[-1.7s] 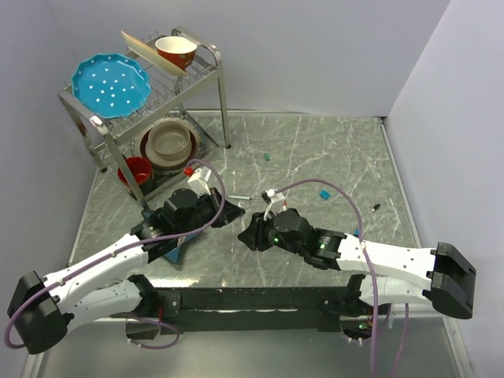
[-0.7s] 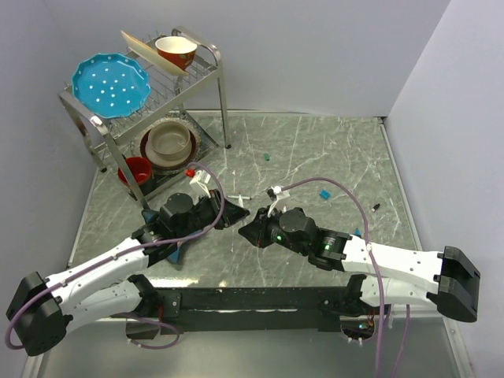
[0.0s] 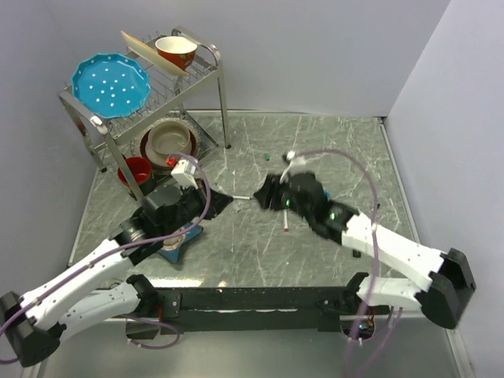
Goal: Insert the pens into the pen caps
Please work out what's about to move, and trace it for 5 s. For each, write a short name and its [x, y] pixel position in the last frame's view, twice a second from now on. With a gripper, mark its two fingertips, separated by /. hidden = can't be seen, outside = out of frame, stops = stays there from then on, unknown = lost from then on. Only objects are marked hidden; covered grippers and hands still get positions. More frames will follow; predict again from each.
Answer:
white pen with green tip: [227, 198] [222, 204] [216, 209] [211, 214] [210, 214] [210, 213] [210, 214] [210, 214] [210, 215] [216, 218] [226, 225]
robot's left gripper: [231, 197]/[231, 198] [215, 212]/[216, 213] [214, 215]/[215, 215] [214, 215]/[215, 215] [214, 215]/[215, 215] [213, 214]/[213, 214] [213, 215]/[214, 215] [213, 215]/[214, 216] [214, 216]/[215, 216] [220, 218]/[220, 218] [233, 228]/[233, 229]
robot's right gripper: [254, 194]/[265, 193] [260, 146]/[273, 146] [262, 155]/[273, 154] [265, 158]/[273, 157] [267, 157]/[270, 156] [276, 175]/[278, 174] [263, 211]/[265, 210] [258, 220]/[263, 219] [258, 220]/[263, 219] [258, 220]/[260, 220] [266, 225]/[267, 225]

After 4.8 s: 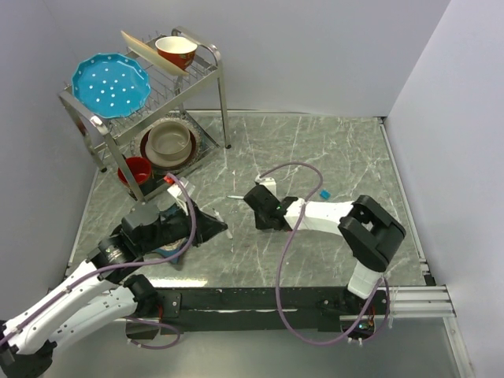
white pen with green tip: [223, 224] [234, 229] [246, 234] [252, 235] [253, 235] [253, 236] [252, 236] [252, 236] [252, 238] [251, 239] [250, 235]
green pen cap: hidden hidden [270, 201] [262, 200] [255, 203] [250, 207] [248, 209] [247, 210] [247, 215] stops
robot's left gripper: [226, 224]/[226, 224] [240, 233]/[241, 233] [249, 235]/[249, 235] [254, 237]/[255, 238] stops
robot's right gripper: [261, 222]/[263, 222] [266, 215]/[268, 215] [270, 202]/[271, 202] [262, 199]/[263, 199] [253, 205]/[254, 205] [249, 207]/[250, 207] [247, 209]/[249, 209] [247, 208]/[248, 207] [246, 214]/[247, 214] [247, 223]/[249, 222] [246, 228]/[254, 226]

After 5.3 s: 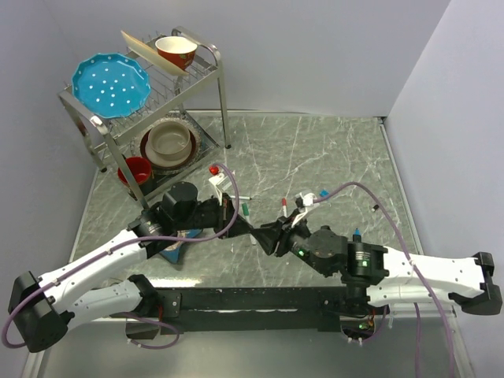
white pen with green tip: [250, 227] [247, 221] [248, 219] [248, 217] [247, 205] [243, 205] [239, 212] [238, 215] [238, 216] [238, 217] [239, 222]
green pen cap: [245, 209] [243, 203] [243, 201] [243, 199] [248, 188] [245, 187] [241, 194] [240, 196] [239, 199] [240, 201] [241, 206]
robot's left gripper: [253, 229]/[253, 229] [251, 222]/[251, 222] [251, 222]/[251, 223] [251, 220]/[252, 220] [251, 212]/[254, 216] [251, 214]/[251, 215] [244, 221]/[244, 221] [243, 224]/[244, 224] [243, 224]/[243, 225] [243, 226]/[243, 226] [244, 229]/[244, 229]
robot's right gripper: [252, 229]/[260, 225] [247, 238]/[257, 231] [247, 237]/[256, 230] [248, 231]/[248, 231] [242, 221]/[243, 220] [242, 226]/[253, 220] [252, 197]/[268, 191] [242, 185]/[258, 178] [235, 190]/[246, 184] [238, 192]/[238, 192] [242, 201]/[243, 201]

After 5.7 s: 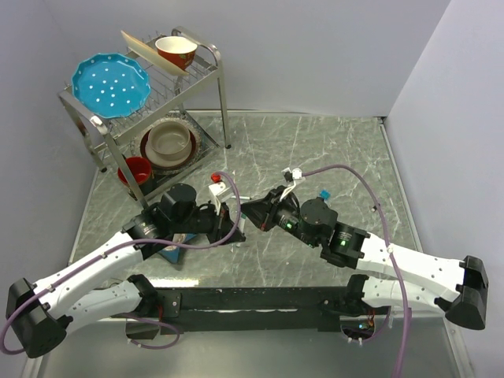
white pen with green tip: [241, 228] [236, 231] [233, 235] [232, 237] [230, 240] [229, 239] [230, 235] [232, 228] [233, 223] [228, 195] [247, 186]
green pen cap: [243, 213] [239, 216] [236, 219] [235, 221] [234, 223] [233, 224] [234, 220] [236, 211] [236, 206] [226, 178] [244, 168]
robot's left gripper: [244, 234]/[244, 234] [237, 238]/[238, 238] [235, 241]/[236, 242] [233, 242]/[234, 242] [234, 243]/[234, 244] [232, 245]/[232, 245] [232, 242]/[232, 243] [235, 230]/[235, 231] [236, 227]/[237, 228] [235, 215]/[235, 215] [246, 188]/[246, 188]
robot's right gripper: [239, 209]/[240, 208] [234, 214]/[235, 213] [235, 219]/[236, 219] [230, 219]/[231, 218] [229, 222]/[230, 221] [227, 224]/[228, 224] [228, 220]/[229, 219] [233, 207]/[235, 206] [233, 203]/[236, 203] [227, 216]/[236, 214] [250, 231]/[271, 225]

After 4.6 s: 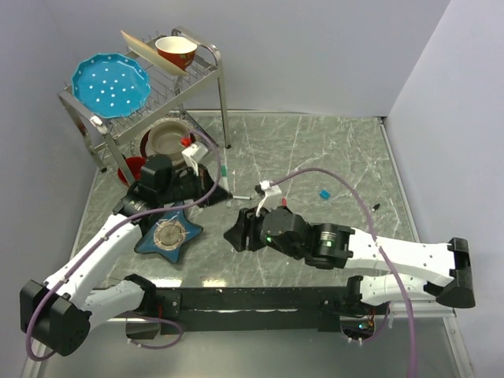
white pen with green tip: [226, 187] [253, 185] [267, 205] [271, 213] stops
green pen cap: [224, 171] [250, 168] [266, 190] hidden [269, 202] stops
robot's left gripper: [232, 197]/[232, 197] [256, 191]/[256, 191] [270, 213]/[271, 213] [269, 223]/[274, 222] [252, 201]/[276, 197] [201, 193]/[229, 190] [187, 198]/[216, 199] [189, 201]/[216, 207] [186, 199]/[213, 205] [179, 195]/[205, 203] [183, 197]/[207, 205]
robot's right gripper: [225, 231]/[239, 227] [254, 234]/[275, 228] [270, 239]/[289, 235] [271, 239]/[291, 236] [266, 241]/[287, 237] [272, 199]/[297, 203] [345, 190]/[361, 212] [369, 211]/[383, 233] [353, 196]/[370, 211] [286, 183]/[306, 182] [243, 189]/[258, 182]

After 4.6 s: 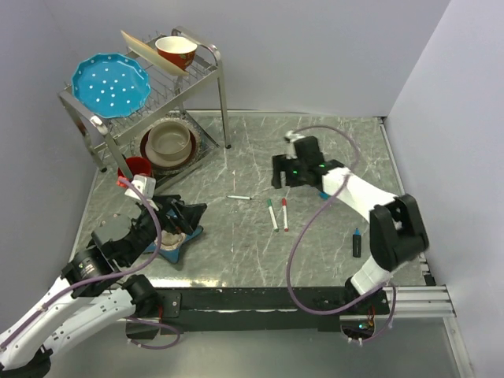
white pen with black tip: [239, 198] [239, 198] [239, 198] [240, 199] [244, 205] [247, 210] [248, 205] [248, 202] [244, 195] stops
robot's left gripper: [180, 196]/[205, 203] [183, 197]/[207, 205] [179, 197]/[203, 205] [175, 197]/[199, 206] [173, 196]/[196, 205] [192, 206]/[215, 211] [217, 213]/[236, 216] [228, 212]/[241, 212] [236, 213]/[245, 213] stops
robot's right gripper: [273, 183]/[292, 180] [241, 191]/[255, 184] [229, 199]/[240, 191] [236, 199]/[239, 197] [242, 201]/[242, 201] [247, 210]/[247, 210] [249, 205]/[249, 205] [247, 199]/[247, 199] [244, 193]/[244, 193] [245, 192]/[245, 192] [248, 190]/[248, 190]

